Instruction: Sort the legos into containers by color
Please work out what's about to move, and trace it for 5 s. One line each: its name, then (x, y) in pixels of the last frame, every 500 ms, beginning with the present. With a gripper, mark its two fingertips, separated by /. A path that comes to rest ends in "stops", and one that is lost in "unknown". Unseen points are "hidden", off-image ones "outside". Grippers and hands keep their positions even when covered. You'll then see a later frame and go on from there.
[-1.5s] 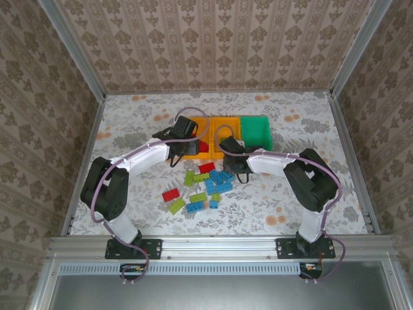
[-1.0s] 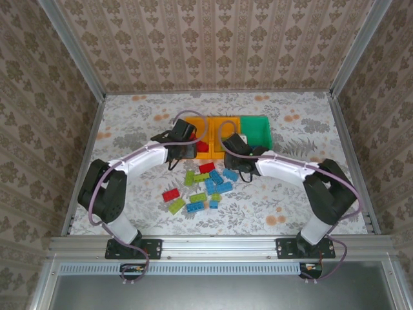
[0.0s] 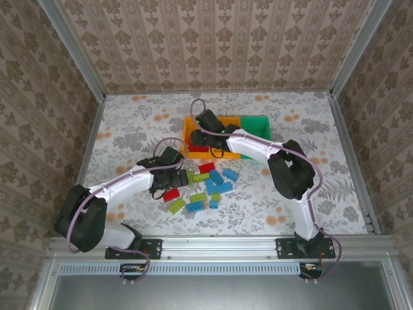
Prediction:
red lego brick: (171, 194) (171, 194) (171, 194) (171, 194) hidden hidden hidden (199, 135) stops
robot's left gripper: (159, 186)/(181, 181) (159, 196)/(181, 189) (161, 198)/(179, 190) (164, 196)/(178, 191) (163, 175)/(177, 170) (179, 136)/(193, 133) (186, 129)/(199, 126) (188, 129)/(205, 125) (180, 133)/(198, 128) (176, 147)/(197, 147) (179, 161)/(198, 163)
robot's right gripper: (195, 139)/(205, 138) (193, 137)/(205, 137) (192, 138)/(209, 138) (201, 135)/(221, 135) (219, 146)/(238, 145) (230, 168)/(247, 162) (229, 177)/(241, 169) (229, 177)/(237, 171) (233, 173)/(238, 170) (259, 140)/(264, 141) (254, 139)/(261, 140)

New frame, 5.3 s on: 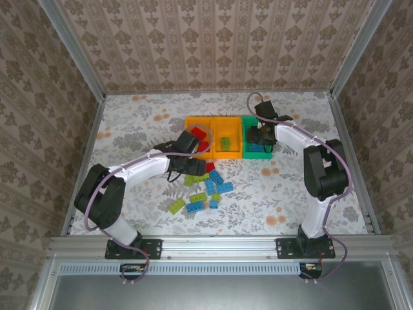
lime green lego brick: (201, 177) hidden (201, 177) (201, 177) (202, 176) (206, 173) (217, 157) (227, 141) (234, 132) hidden (231, 134)
robot's left gripper: (182, 166)/(200, 169) (187, 169)/(203, 178) (190, 169)/(201, 180) (192, 174)/(202, 184) (194, 177)/(201, 184) (196, 179)/(200, 183) (194, 175)/(198, 180) (216, 146)/(220, 150) (221, 135)/(226, 137) (218, 140)/(233, 143) (183, 163)/(199, 169)

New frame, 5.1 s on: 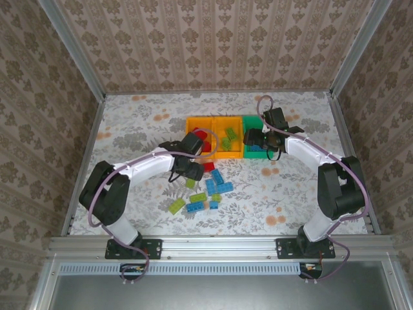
lime green lego brick: (191, 180) (191, 180) (189, 180) hidden hidden hidden hidden (224, 134) stops
robot's left gripper: (180, 168)/(197, 174) (183, 175)/(197, 180) (187, 178)/(193, 180) (203, 145)/(209, 146) (224, 133)/(229, 134) (226, 129)/(236, 129) (214, 136)/(232, 138) (189, 149)/(210, 152) (181, 153)/(202, 155) (175, 155)/(196, 157) (173, 157)/(195, 158)
robot's right gripper: (247, 140)/(264, 144) (247, 140)/(264, 144) (248, 140)/(264, 144) (249, 139)/(265, 143) (244, 152)/(261, 154) (229, 171)/(247, 169) (216, 189)/(236, 183) (208, 200)/(228, 196) (210, 204)/(222, 201) (215, 202)/(222, 200) (238, 178)/(245, 178)

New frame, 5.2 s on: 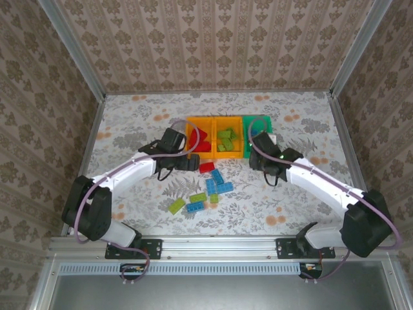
blue lego brick: (195, 207) (195, 207) (195, 207) hidden hidden hidden hidden hidden hidden hidden (257, 143)
robot's left gripper: (173, 161)/(194, 163) (177, 180)/(199, 184) (179, 200)/(202, 202) (181, 209)/(204, 209) (186, 208)/(206, 207) (189, 207)/(204, 207) (190, 204)/(205, 205) (206, 180)/(221, 182) (237, 139)/(250, 144) (250, 126)/(261, 129) (247, 129)/(265, 133)
robot's right gripper: (254, 160)/(262, 160) (257, 134)/(264, 135) (254, 136)/(264, 137) (248, 132)/(265, 135) (247, 132)/(265, 135) (247, 133)/(265, 135) (248, 133)/(265, 135) (253, 130)/(271, 133) (268, 148)/(287, 154) (270, 163)/(288, 169) (262, 166)/(280, 170)

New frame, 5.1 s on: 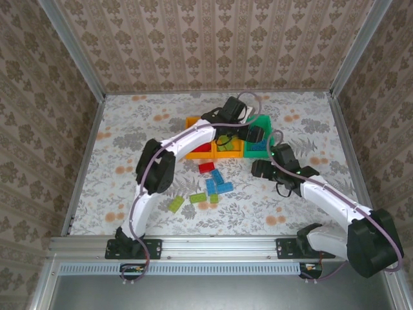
small lime green lego brick: (214, 198) (214, 198) hidden hidden hidden hidden hidden (229, 141) (229, 141) (229, 141) hidden
lime green lego brick: (176, 204) (176, 204) (176, 204) (176, 204) (176, 204) (176, 204) (172, 204) (168, 205) (166, 204) hidden (165, 204)
robot's left gripper: (241, 131)/(260, 136) (192, 138)/(214, 143) (159, 164)/(183, 165) (154, 176)/(177, 175) (152, 185)/(176, 183) (159, 192)/(182, 193) (159, 197)/(182, 197) (163, 200)/(182, 201) (155, 203)/(178, 202) (156, 209)/(177, 200) (156, 210)/(175, 201)
robot's right gripper: (256, 168)/(274, 171) (227, 185)/(245, 183) (209, 199)/(225, 195) (210, 200)/(221, 197) (214, 190)/(221, 188) (226, 139)/(233, 139) (222, 138)/(235, 138) (220, 135)/(236, 136) (221, 136)/(238, 138) (221, 139)/(238, 140) (222, 141)/(238, 142)

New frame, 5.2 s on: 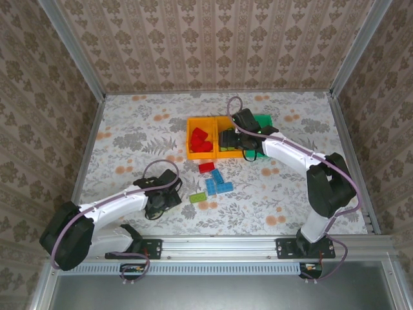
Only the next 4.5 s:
lime green lego brick: (165, 204) hidden hidden hidden (227, 137) (226, 134) stops
robot's left gripper: (156, 210)/(174, 201) (158, 209)/(171, 203) (175, 170)/(189, 166) (220, 129)/(232, 130) (225, 128)/(240, 129) (213, 131)/(233, 132) (198, 141)/(219, 143) (191, 144)/(213, 146) (188, 147)/(210, 149) (183, 149)/(205, 151)
robot's right gripper: (223, 140)/(240, 141) (225, 141)/(242, 142) (242, 143)/(259, 146) (250, 167)/(268, 170) (238, 177)/(256, 178) (221, 189)/(240, 187) (219, 187)/(236, 185) (234, 188)/(251, 187) (230, 189)/(251, 185) (227, 193)/(246, 187)

